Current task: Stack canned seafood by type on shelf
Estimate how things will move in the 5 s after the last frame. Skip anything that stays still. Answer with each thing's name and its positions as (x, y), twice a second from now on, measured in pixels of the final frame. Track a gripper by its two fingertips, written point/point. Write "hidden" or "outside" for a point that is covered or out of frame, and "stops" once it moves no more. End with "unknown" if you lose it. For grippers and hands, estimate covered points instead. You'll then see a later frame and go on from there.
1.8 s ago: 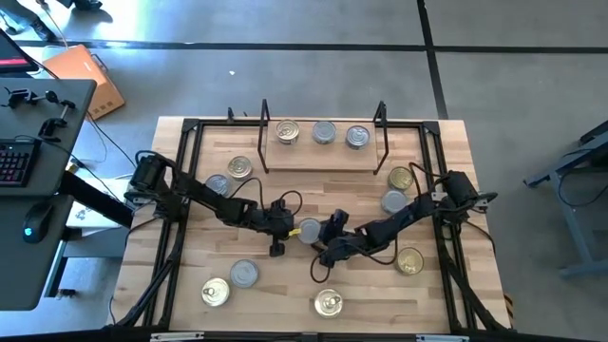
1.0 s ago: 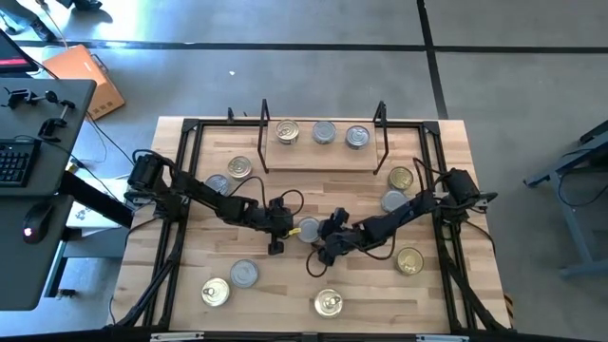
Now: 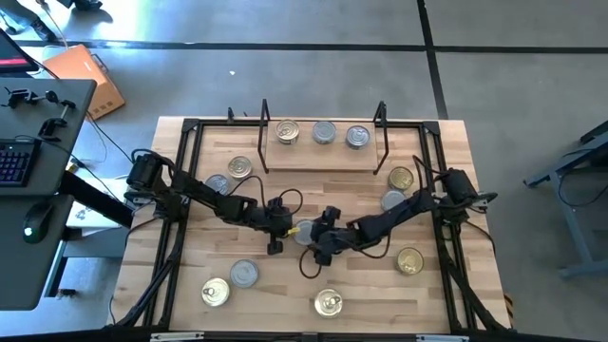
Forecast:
silver can with plain lid: (306, 232) (305, 233) (304, 234) (302, 234) (301, 233) (301, 232) (301, 233) (301, 233) (307, 222) (316, 200) (319, 169)
robot's left gripper: (293, 233)/(293, 233) (291, 231)/(291, 231) (280, 228)/(280, 228) (281, 235)/(281, 235) (290, 237)/(290, 237) (289, 237)/(289, 237) (290, 236)/(290, 236) (291, 237)/(291, 237) (288, 235)/(288, 235) stops
robot's right gripper: (307, 245)/(312, 222) (307, 243)/(313, 224) (314, 244)/(320, 228) (314, 245)/(318, 226) (303, 246)/(306, 223) (304, 247)/(307, 224) (306, 250)/(308, 226) (302, 248)/(306, 225) (303, 245)/(309, 226) (315, 209)/(326, 192) (316, 176)/(327, 161)

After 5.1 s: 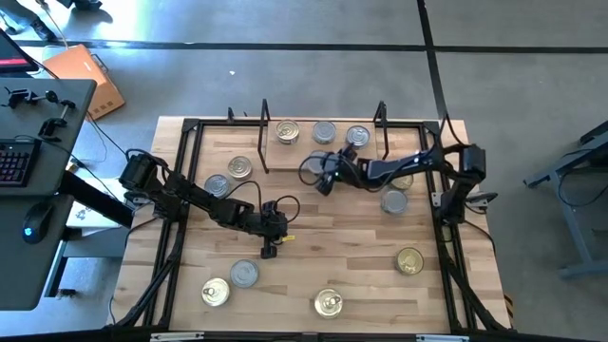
robot's left gripper: (286, 234)/(286, 234) (286, 234)/(286, 234) (286, 234)/(286, 234) (286, 234)/(286, 234) (286, 234)/(286, 234) (286, 234)/(286, 234) (287, 233)/(287, 233) (305, 204)/(305, 204) (310, 189)/(310, 189) (310, 189)/(310, 189) (311, 174)/(311, 174)

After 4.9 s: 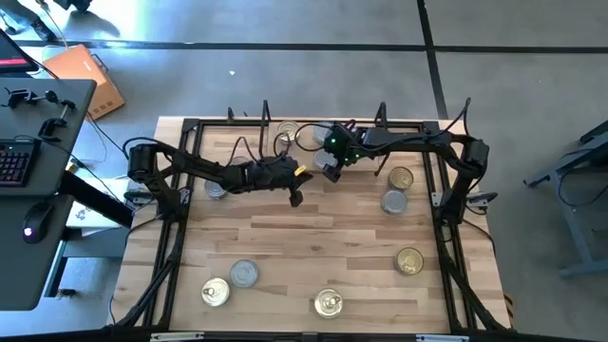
pale gold pull-tab can: (216, 292) (216, 292) (216, 292) (216, 292) (216, 292) (216, 291) (229, 256) (255, 239) (275, 226) stops
silver can with plain lid: (244, 274) (244, 274) (244, 274) (244, 274) (244, 274) (244, 274) (257, 265) stops
robot's left gripper: (312, 177)/(312, 177) (313, 181)/(313, 181) (297, 198)/(297, 198) (269, 214)/(269, 214) (234, 248)/(234, 248) (215, 295)/(215, 295) (227, 254)/(227, 254) (265, 231)/(265, 231) (273, 216)/(273, 216) stops
robot's right gripper: (326, 170)/(337, 154) (326, 164)/(340, 149) (319, 189)/(331, 169) (312, 200)/(323, 180) (284, 237)/(285, 215) (279, 237)/(280, 215) (279, 233)/(282, 211) (291, 238)/(293, 215) (288, 250)/(288, 228) (289, 252)/(288, 230) (289, 257)/(286, 234)

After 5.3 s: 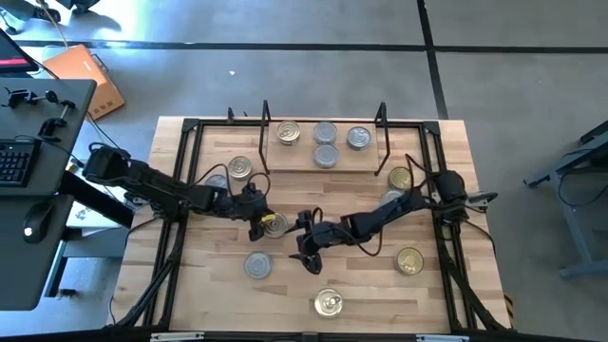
robot's left gripper: (273, 214)/(273, 214) (274, 212)/(274, 212) (274, 210)/(274, 210) (273, 209)/(273, 209) (271, 209)/(271, 209) (270, 211)/(270, 211) (271, 214)/(271, 214) (253, 213)/(253, 213) (254, 228)/(254, 228) (259, 210)/(259, 210) (269, 205)/(269, 205)
robot's right gripper: (289, 256)/(285, 234) (286, 255)/(281, 234) (285, 252)/(281, 231) (285, 252)/(281, 231) (280, 246)/(276, 226) (278, 235)/(281, 214) (285, 242)/(288, 222) (281, 232)/(287, 213) (283, 222)/(290, 203) (281, 237)/(285, 217) (281, 244)/(282, 224)

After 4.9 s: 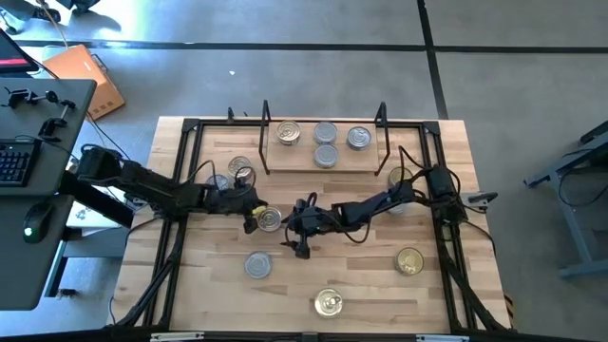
pale gold pull-tab can: (269, 219) (270, 221) (269, 223) (271, 226) (272, 226) (272, 226) (272, 226) (273, 226) (273, 225) (281, 209) (287, 176)
robot's left gripper: (267, 205)/(267, 205) (269, 207)/(269, 207) (267, 209)/(267, 209) (270, 213)/(270, 213) (272, 211)/(272, 211) (271, 212)/(271, 212) (273, 211)/(273, 211) (273, 211)/(273, 211) (273, 211)/(273, 211) (271, 212)/(271, 212) (256, 216)/(256, 216)
robot's right gripper: (281, 243)/(282, 223) (281, 245)/(282, 225) (278, 247)/(277, 226) (278, 246)/(278, 225) (279, 247)/(278, 226) (280, 241)/(278, 220) (278, 236)/(276, 216) (280, 238)/(276, 218) (273, 234)/(272, 219) (283, 224)/(283, 214) (285, 182)/(285, 173)

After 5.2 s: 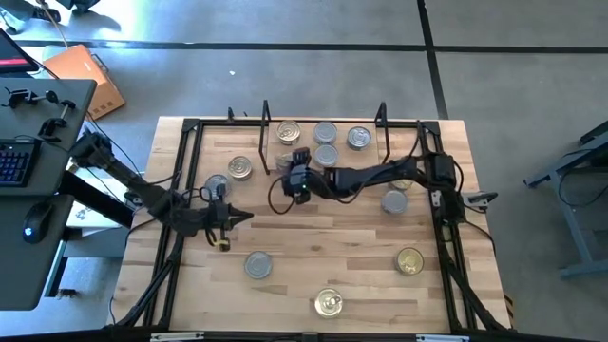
robot's left gripper: (253, 215)/(253, 215) (253, 214)/(253, 214) (253, 214)/(253, 214) (252, 214)/(252, 214) (252, 213)/(252, 213) (252, 213)/(252, 213) (252, 213)/(252, 213) (252, 213)/(252, 213) (250, 218)/(250, 218) (247, 205)/(247, 205) (249, 200)/(249, 200)
robot's right gripper: (287, 174)/(287, 164) (289, 169)/(289, 157) (288, 166)/(290, 153) (291, 154)/(294, 145) (295, 157)/(295, 156) (290, 158)/(290, 158) (281, 161)/(281, 161) (286, 158)/(286, 158) (281, 176)/(281, 176) (302, 231)/(302, 231) (341, 249)/(341, 249)

